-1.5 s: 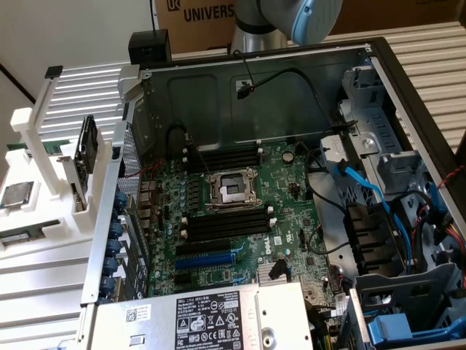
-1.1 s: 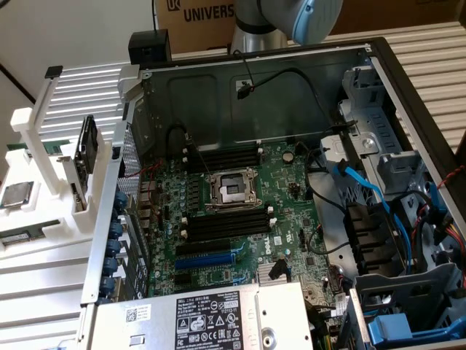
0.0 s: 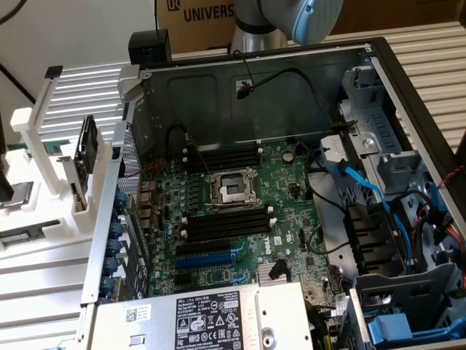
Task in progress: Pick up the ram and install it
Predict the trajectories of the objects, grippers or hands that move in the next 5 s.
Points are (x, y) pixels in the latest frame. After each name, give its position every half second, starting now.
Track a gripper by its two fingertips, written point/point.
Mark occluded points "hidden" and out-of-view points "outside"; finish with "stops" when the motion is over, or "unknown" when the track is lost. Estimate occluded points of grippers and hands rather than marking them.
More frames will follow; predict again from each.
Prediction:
black robot gripper: (0, 207)/(6, 199) (2, 207)/(9, 200) (4, 208)/(12, 201) (6, 208)/(16, 203) (10, 212)/(20, 207) (16, 221)/(25, 217) (18, 224)/(26, 220) (19, 226)/(27, 221) stops

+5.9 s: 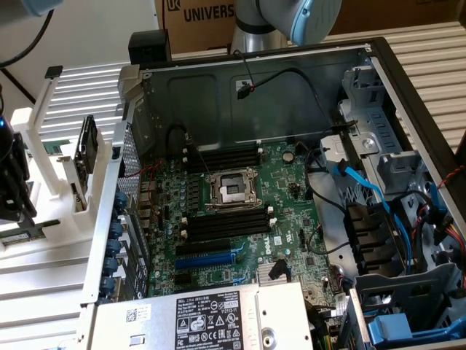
black robot gripper: (21, 230)/(28, 225) (22, 232)/(29, 226) (23, 234)/(29, 228) (24, 235)/(30, 230) (25, 236)/(31, 231) (25, 237)/(31, 231) (25, 237)/(31, 232) (25, 238)/(31, 232) (26, 238)/(31, 233) stops

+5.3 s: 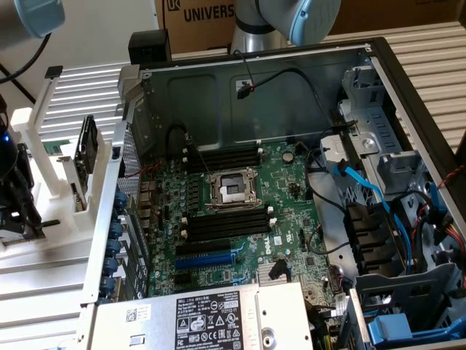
green RAM stick: (28, 233) (28, 233) (28, 233) (28, 233) (27, 232) (27, 231) (27, 230) (25, 227) (19, 216) (13, 208) (7, 197)
black robot gripper: (28, 241)/(34, 234) (29, 240)/(34, 234) (30, 239)/(34, 234) (31, 238)/(33, 235) (31, 237)/(33, 234) (31, 236)/(32, 233) (31, 235)/(32, 232) (29, 232)/(30, 229) (21, 221)/(23, 218) (15, 212)/(17, 209) (8, 201)/(9, 198)

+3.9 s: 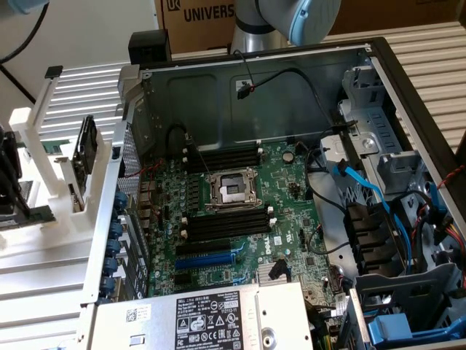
green RAM stick: (20, 218) (14, 210) (8, 199) (2, 187) (2, 177) (2, 167) (2, 156) (2, 146) (8, 130) (17, 113) (28, 99)
black robot gripper: (23, 222)/(24, 219) (16, 214)/(18, 211) (9, 203)/(11, 200) (2, 190)/(4, 187) (2, 180)/(4, 177) (2, 169)/(4, 166) (2, 159)/(4, 156) (2, 148)/(4, 145) (9, 132)/(11, 129) (18, 115)/(20, 112) (30, 101)/(31, 98)

